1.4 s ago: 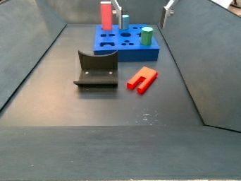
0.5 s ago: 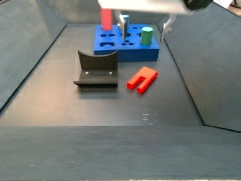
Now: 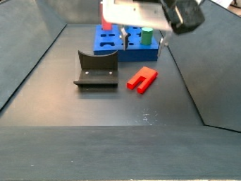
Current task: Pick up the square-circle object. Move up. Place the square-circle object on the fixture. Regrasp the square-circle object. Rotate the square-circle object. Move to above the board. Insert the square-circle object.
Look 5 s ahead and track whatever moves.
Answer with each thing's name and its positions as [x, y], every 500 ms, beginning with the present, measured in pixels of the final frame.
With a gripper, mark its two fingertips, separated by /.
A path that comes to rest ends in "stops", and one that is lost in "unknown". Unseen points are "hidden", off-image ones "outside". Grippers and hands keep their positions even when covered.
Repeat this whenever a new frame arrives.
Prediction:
red square-circle two-pronged peg: [143, 79] [143, 79] [143, 79] [143, 79] [143, 79] [143, 79] [145, 80] [144, 80] [146, 75] [147, 69] [149, 55]
gripper: [127, 49]/[156, 54] [129, 61]/[155, 67] [130, 69]/[155, 75] [132, 72]/[157, 78] [133, 72]/[157, 78] [135, 73]/[159, 79] [143, 75]/[154, 78] [142, 74]/[153, 77] [144, 73]/[155, 76] [144, 66]/[156, 68] [146, 53]/[158, 56]

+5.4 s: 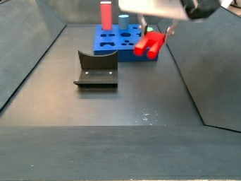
red square-circle two-pronged peg: [150, 44] [154, 22] [149, 8] [135, 4] [123, 5] [109, 19] [99, 23] [96, 35] [97, 53] [97, 64] [97, 65]
gripper: [147, 40]/[160, 43] [151, 19]/[165, 22] [140, 9]/[155, 9] [127, 4]/[142, 4] [115, 3]/[130, 3] [102, 18]/[117, 18] [92, 17]/[106, 17] [90, 19]/[104, 19] [91, 43]/[104, 42] [91, 57]/[103, 57] [84, 57]/[110, 57]

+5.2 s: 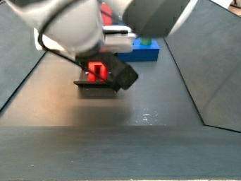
gripper: [82, 52]/[109, 52] [78, 32]/[108, 32] [77, 8]/[108, 7] [79, 6]/[110, 3] [79, 8]/[110, 4] [79, 8]/[111, 5] [79, 7]/[112, 5] [78, 5]/[112, 4] [79, 9]/[113, 7] [84, 34]/[114, 31] [85, 52]/[114, 50]

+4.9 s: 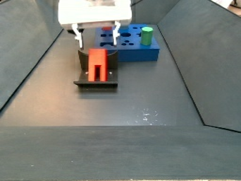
red square-circle two-pronged peg: [98, 65] [102, 60] [106, 55] [119, 40] [138, 15] [160, 0] [152, 4] [150, 6] [154, 5] [157, 5] [158, 5]
gripper: [85, 49]/[114, 47] [86, 62]/[113, 60] [98, 55]/[111, 54] [112, 37]/[126, 36] [129, 13]/[145, 12] outside outside outside outside outside outside

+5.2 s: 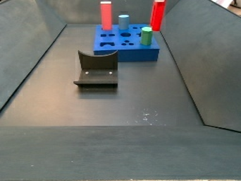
red square-circle two-pronged peg: [159, 5] [159, 5] [159, 6] [158, 6] [158, 6] [156, 15] [153, 35] [150, 52] [149, 61] stops
gripper: outside outside outside outside outside [164, 8]/[149, 8] [159, 32]/[145, 32] [155, 50]/[143, 50] [153, 57]/[142, 58] [160, 56]/[134, 56] [165, 38]/[136, 38]

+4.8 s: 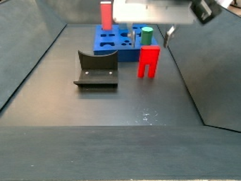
gripper: [163, 46]/[135, 46] [166, 35]/[137, 36] [163, 33]/[139, 39] [159, 32]/[143, 41] [154, 31]/[148, 42] [149, 30]/[154, 43] [145, 31]/[159, 43] [141, 31]/[163, 41] [138, 33]/[166, 40] [137, 35]/[167, 38] [137, 37]/[166, 37]

